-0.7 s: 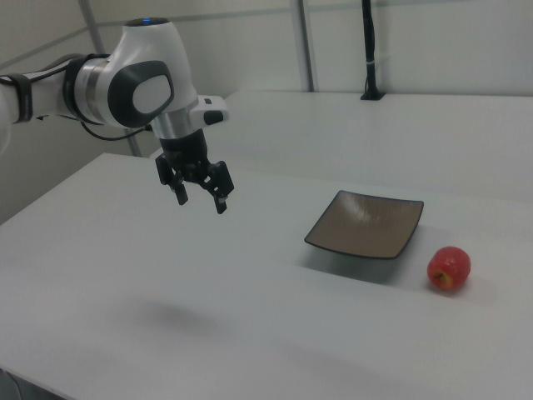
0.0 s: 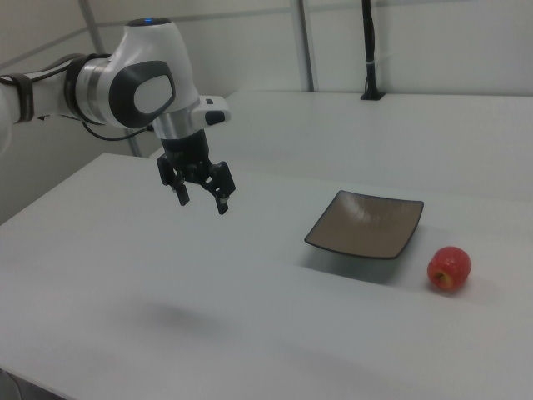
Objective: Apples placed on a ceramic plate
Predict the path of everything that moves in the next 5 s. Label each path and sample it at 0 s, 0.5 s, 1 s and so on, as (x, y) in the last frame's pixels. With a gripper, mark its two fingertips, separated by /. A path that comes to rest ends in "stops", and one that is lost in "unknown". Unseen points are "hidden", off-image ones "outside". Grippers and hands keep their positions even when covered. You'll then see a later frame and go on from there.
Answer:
red apple: (449, 268) (449, 268) (449, 268) (449, 268) (448, 268) (448, 268) (453, 254) (462, 228) (418, 224) (371, 221) (364, 220)
gripper: (223, 212)/(188, 204) (256, 209)/(217, 204) (340, 220)/(298, 213) (425, 240)/(382, 232) (459, 247)/(417, 239) (471, 260)/(430, 251) (470, 270)/(440, 264) (479, 236)/(449, 231) (414, 201)/(388, 198) (398, 221)/(361, 218) (399, 230)/(362, 226)

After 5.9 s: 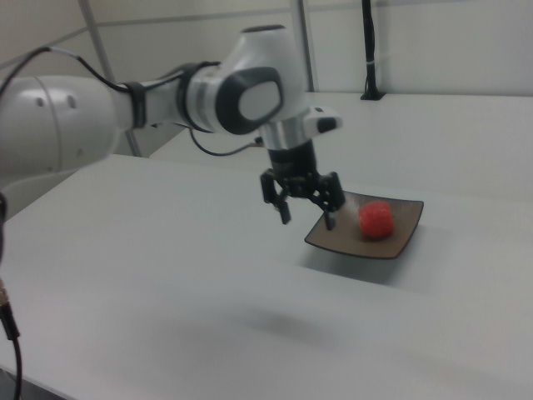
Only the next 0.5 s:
gripper: (332, 228)/(291, 223) (250, 195)/(212, 189)

